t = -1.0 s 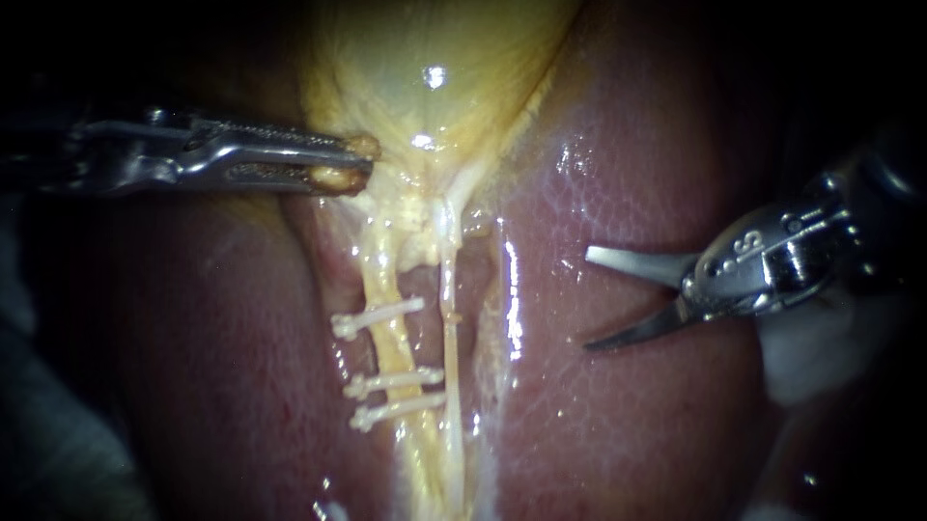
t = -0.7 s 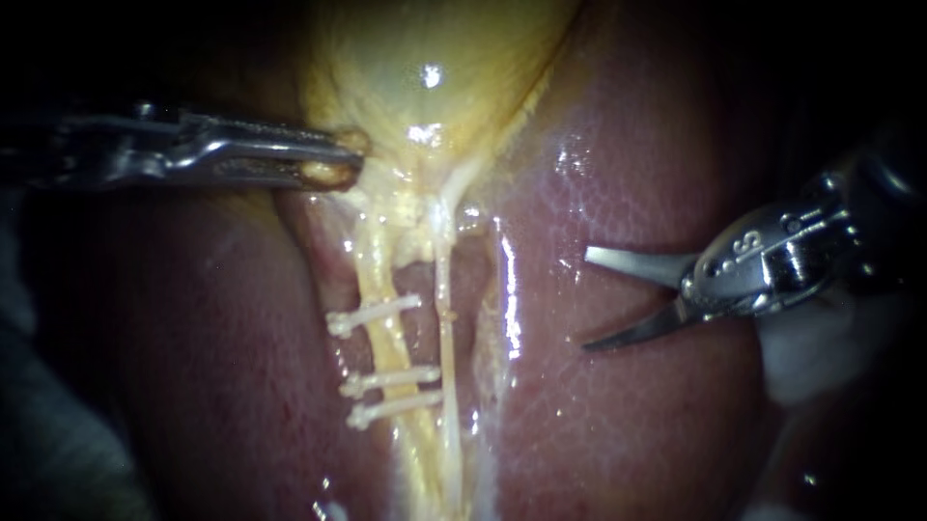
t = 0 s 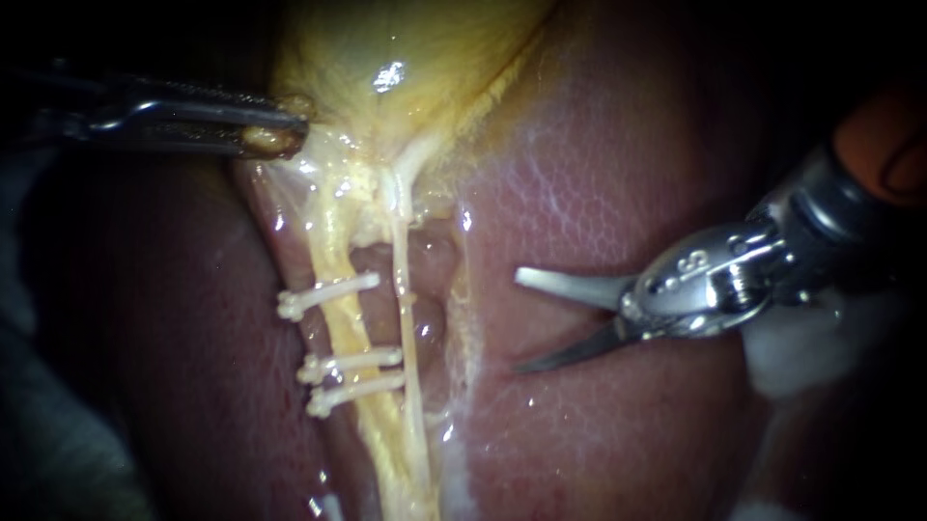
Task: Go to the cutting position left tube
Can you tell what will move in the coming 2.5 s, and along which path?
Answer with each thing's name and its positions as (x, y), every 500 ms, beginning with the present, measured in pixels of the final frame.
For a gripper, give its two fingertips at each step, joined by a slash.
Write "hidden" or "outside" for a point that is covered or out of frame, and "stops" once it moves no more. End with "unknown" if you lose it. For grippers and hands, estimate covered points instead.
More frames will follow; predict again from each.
left gripper: (311, 109)/(300, 142) (317, 110)/(306, 143) (320, 111)/(309, 146) (322, 111)/(311, 147) (325, 111)/(314, 146) (329, 111)/(319, 146)
right gripper: (516, 274)/(513, 369) (417, 304)/(419, 392) (380, 311)/(380, 386) (374, 316)/(378, 389) (330, 326)/(336, 396) (272, 331)/(288, 401)

